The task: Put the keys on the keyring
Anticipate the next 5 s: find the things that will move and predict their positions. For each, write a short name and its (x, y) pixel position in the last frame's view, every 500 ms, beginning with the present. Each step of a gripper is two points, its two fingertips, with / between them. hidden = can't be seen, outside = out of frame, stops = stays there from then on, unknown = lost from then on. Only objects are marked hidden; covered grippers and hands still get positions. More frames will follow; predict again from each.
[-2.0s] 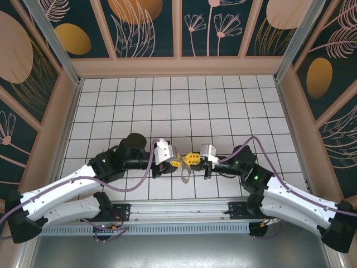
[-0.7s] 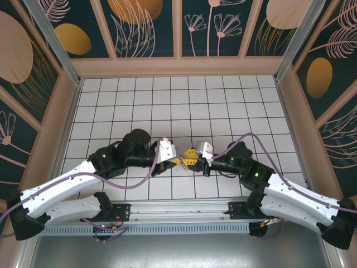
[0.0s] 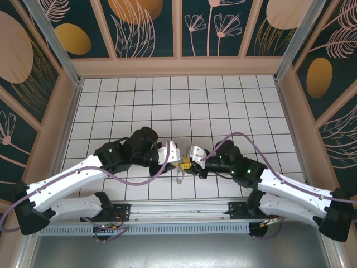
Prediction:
robot's left gripper: (178, 163)/(178, 164) (177, 164)/(177, 164) (178, 161)/(179, 165) (179, 159)/(179, 160) (178, 158)/(178, 159) (179, 157)/(179, 160) (182, 158)/(182, 159) (180, 156)/(180, 156) (178, 158)/(178, 158) (179, 158)/(180, 162) (179, 160)/(179, 162)

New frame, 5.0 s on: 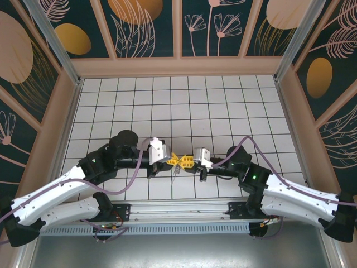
metal keyring holder with rings: (176, 173) (176, 174) (175, 173) (175, 172) (177, 171) (176, 172) (176, 171) (176, 171) (175, 172) (172, 172) (167, 169)
robot's left gripper: (179, 160)/(179, 162) (178, 160)/(178, 160) (177, 159)/(177, 159) (177, 157)/(178, 162) (177, 159)/(177, 160) (177, 159)/(177, 159) (176, 158)/(176, 159) (177, 158)/(177, 161) (176, 160)/(176, 161) (170, 164)/(170, 164) (166, 160)/(166, 161)
robot's right gripper: (179, 163)/(179, 163) (178, 163)/(178, 159) (178, 160)/(178, 160) (179, 160)/(179, 160) (179, 161)/(179, 160) (179, 161)/(180, 157) (180, 160)/(180, 159) (179, 160)/(180, 160) (178, 165)/(180, 156) (186, 159)/(194, 145) (193, 160)/(204, 155)

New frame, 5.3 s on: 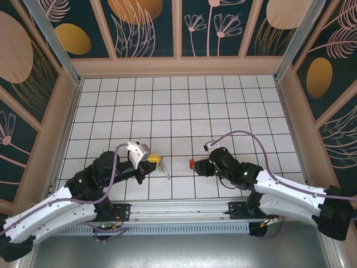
robot's right gripper: (196, 163)/(206, 160) (191, 166)/(200, 161) (191, 168)/(198, 164) (189, 166)/(197, 161) (188, 166)/(197, 161) (188, 167)/(196, 162) (185, 168)/(193, 163) (185, 169)/(192, 164) (186, 169)/(193, 164) stops

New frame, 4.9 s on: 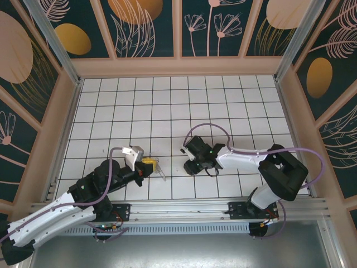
robot's right gripper: (188, 168)/(193, 165) (189, 167)/(193, 165) (188, 172)/(194, 167) (187, 171)/(192, 166) (189, 172)/(192, 167) (191, 170)/(193, 168) (193, 167)/(193, 167) (192, 159)/(192, 159) (189, 160)/(189, 160) (188, 158)/(188, 158) (188, 158)/(189, 157)

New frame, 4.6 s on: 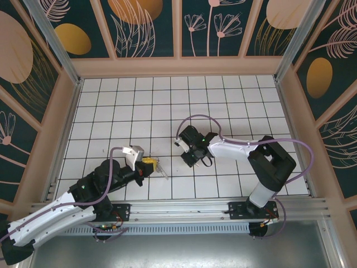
metal keyring holder with rings: (161, 169) (161, 169) (160, 169) (161, 169) (162, 169) (164, 170) (166, 171) (168, 174) (170, 179) (172, 180) (173, 180)
red-headed key: (194, 162) (193, 161) (193, 161) (193, 161) (191, 162) (185, 164) (179, 166) (176, 169) (177, 173) stops
robot's left gripper: (156, 161)/(156, 161) (156, 161)/(156, 161) (156, 161)/(156, 161) (156, 161)/(156, 161) (156, 161)/(156, 161) (156, 161)/(156, 161) (159, 161)/(159, 161) (165, 167)/(165, 167) (169, 171)/(169, 171) stops
robot's right gripper: (187, 158)/(188, 158) (188, 158)/(189, 157) (187, 158)/(189, 156) (187, 158)/(190, 156) (189, 159)/(190, 158) (190, 159)/(190, 159) (183, 159)/(183, 159) (176, 168)/(176, 168) (177, 169)/(177, 168) (178, 172)/(178, 172) (176, 171)/(176, 171)

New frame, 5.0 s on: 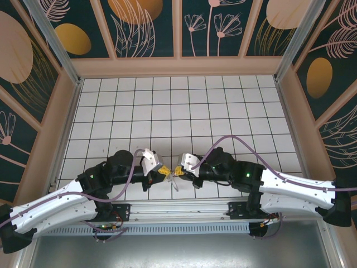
robot's right gripper: (176, 171)/(176, 171) (175, 171)/(175, 171) (175, 171)/(175, 171) (175, 174)/(175, 174) (175, 177)/(175, 174) (177, 181)/(177, 178) (179, 176)/(180, 172) (177, 170)/(178, 166) (174, 173)/(175, 168) (173, 174)/(174, 168) (171, 175)/(172, 171)

